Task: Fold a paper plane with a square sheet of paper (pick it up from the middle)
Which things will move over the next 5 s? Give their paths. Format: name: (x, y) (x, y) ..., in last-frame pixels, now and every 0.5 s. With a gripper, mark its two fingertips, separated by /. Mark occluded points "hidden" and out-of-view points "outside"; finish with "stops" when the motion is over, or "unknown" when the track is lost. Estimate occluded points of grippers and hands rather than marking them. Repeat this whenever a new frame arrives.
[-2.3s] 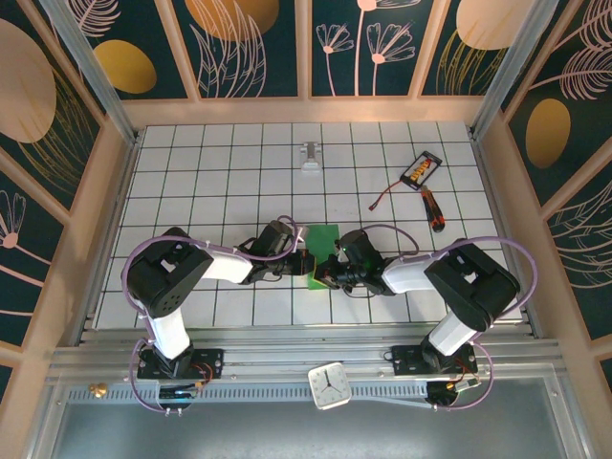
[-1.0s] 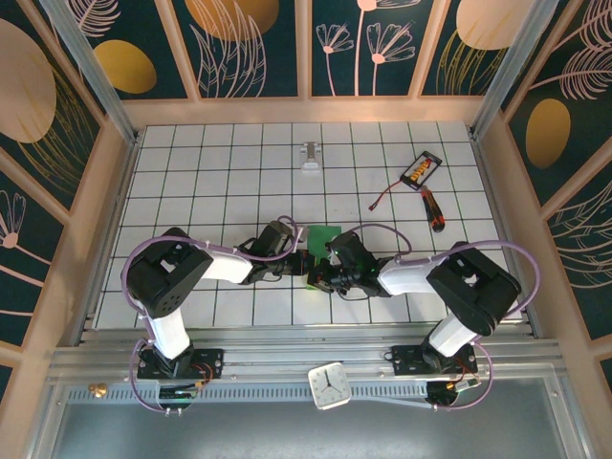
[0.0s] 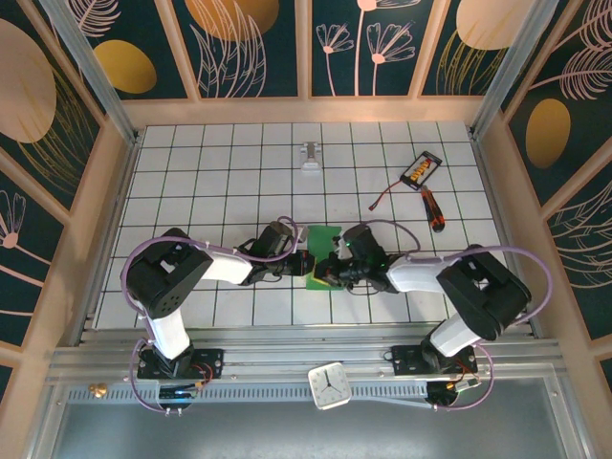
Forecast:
robot's left gripper: (313, 264)/(313, 264) (313, 264)/(313, 264) (313, 264)/(313, 264) (312, 264)/(313, 264) (297, 266)/(304, 265) (322, 273)/(323, 273) (322, 276)/(322, 276) (316, 282)/(316, 282) (309, 293)/(309, 293) (317, 275)/(317, 275) (315, 281)/(315, 281)
robot's right gripper: (313, 276)/(313, 277) (325, 258)/(326, 258) stops

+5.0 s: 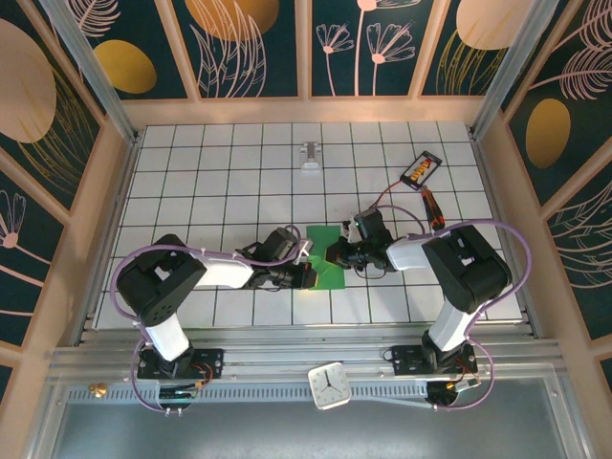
robot's right gripper: (326, 259)/(326, 259) (323, 259)/(323, 259) (318, 271)/(319, 271) (320, 272)/(320, 272) (330, 261)/(330, 262) (340, 253)/(341, 253) (344, 242)/(344, 242) (322, 270)/(322, 270) (321, 271)/(321, 271) (339, 257)/(339, 257) (354, 243)/(354, 243)

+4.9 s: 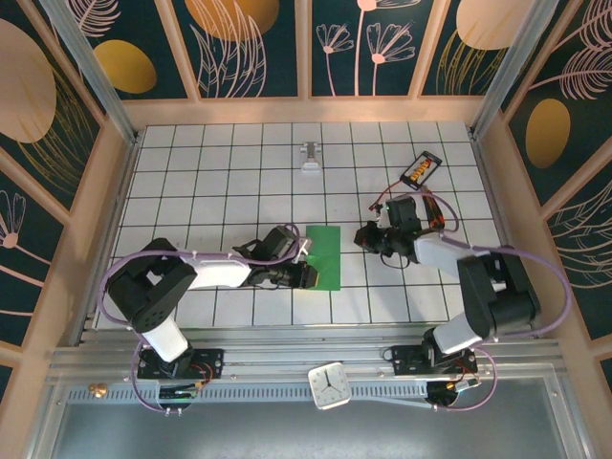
robot's left gripper: (309, 279)/(316, 280) (313, 256)/(314, 256) stops
robot's right gripper: (355, 240)/(355, 241) (344, 261)/(349, 262) (335, 279)/(341, 282) (334, 281)/(341, 284) (335, 280)/(343, 283) (333, 280)/(340, 283) (325, 275)/(332, 277) (327, 274)/(334, 277) (328, 270)/(336, 275) (337, 273)/(337, 274) (342, 274)/(342, 274)

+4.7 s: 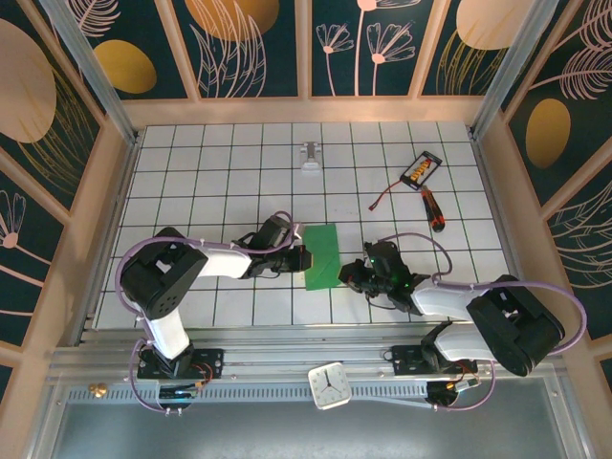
green paper sheet: (322, 256) (323, 254) (323, 251) (323, 250) (323, 249) (324, 248) (322, 244) (320, 239) (312, 243) (309, 247) (309, 249)
robot's left gripper: (309, 262)/(311, 261) (311, 258)/(314, 258) (315, 255)/(317, 255) (314, 255)/(315, 255) (314, 255)/(315, 255) (314, 254)/(318, 254) (304, 217)/(314, 215) (281, 212)/(291, 209) (288, 225)/(296, 221) (301, 221)/(306, 219) (301, 230)/(304, 229)
robot's right gripper: (339, 275)/(339, 275) (342, 274)/(342, 274) (343, 271)/(343, 271) (340, 264)/(342, 265) (336, 270)/(340, 271) (342, 269)/(342, 269) (345, 233)/(346, 233) (328, 259)/(328, 259) (313, 272)/(313, 272) (309, 276)/(309, 276) (308, 278)/(309, 278)

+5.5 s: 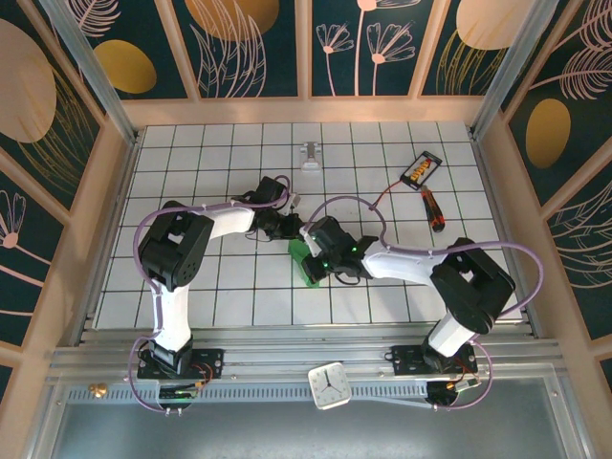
robot's right gripper: (306, 267)/(307, 267) (309, 258)/(309, 258) (310, 262)/(311, 261) (311, 261)/(313, 261) (312, 261)/(315, 262) (311, 258)/(313, 259) (315, 255)/(315, 255) (320, 253)/(321, 253) (318, 254)/(318, 255) (316, 258)/(316, 258) (315, 260)/(316, 260)

